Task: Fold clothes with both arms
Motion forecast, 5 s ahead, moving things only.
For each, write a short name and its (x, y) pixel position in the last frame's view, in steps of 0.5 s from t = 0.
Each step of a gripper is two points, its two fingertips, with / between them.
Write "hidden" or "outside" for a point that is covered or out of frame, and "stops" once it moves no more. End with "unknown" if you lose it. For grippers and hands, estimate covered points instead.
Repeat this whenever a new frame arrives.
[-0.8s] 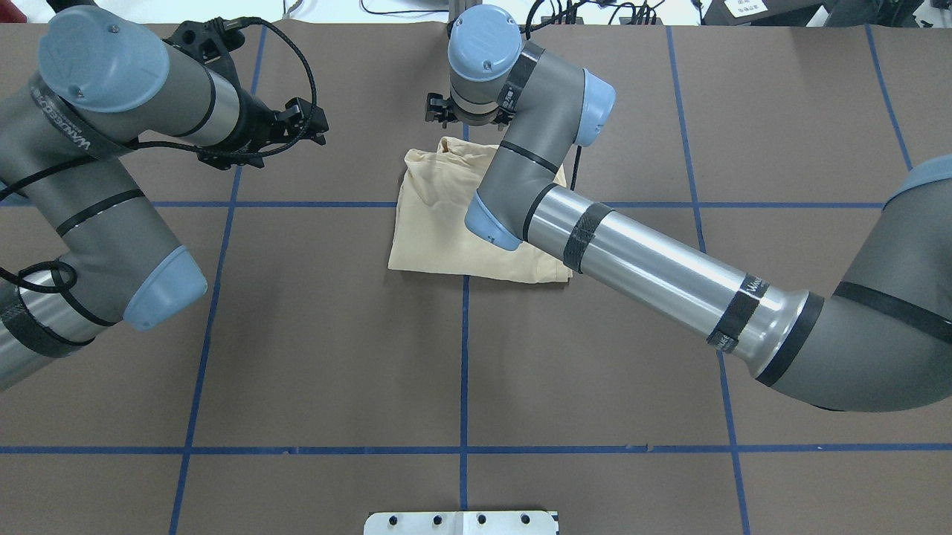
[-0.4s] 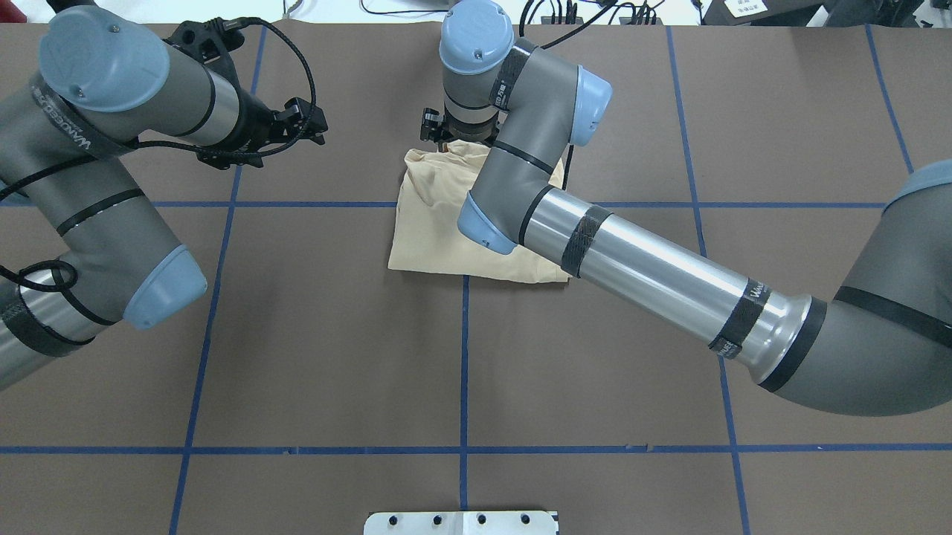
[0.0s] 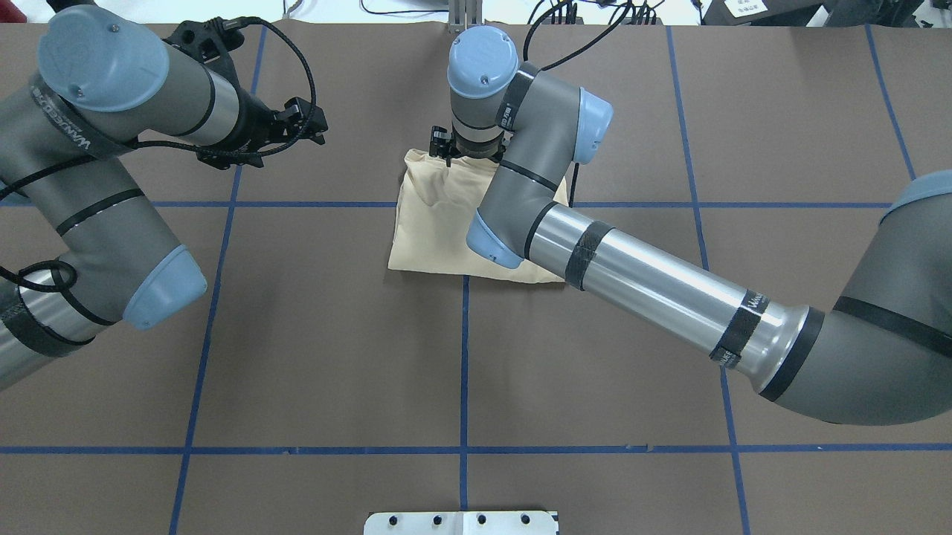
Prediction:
robot's left gripper: (262, 159)/(318, 139) (262, 159)/(318, 139) (258, 157)/(315, 138) (208, 167)/(267, 151) (105, 140)/(169, 133) outside/(31, 89) outside outside outside outside outside
robot's right gripper: (451, 162)/(501, 167) (454, 140)/(502, 143) (476, 116)/(525, 117) (573, 104)/(627, 103) (712, 87)/(770, 83) (856, 93)/(916, 76) (947, 136)/outside outside outside outside outside

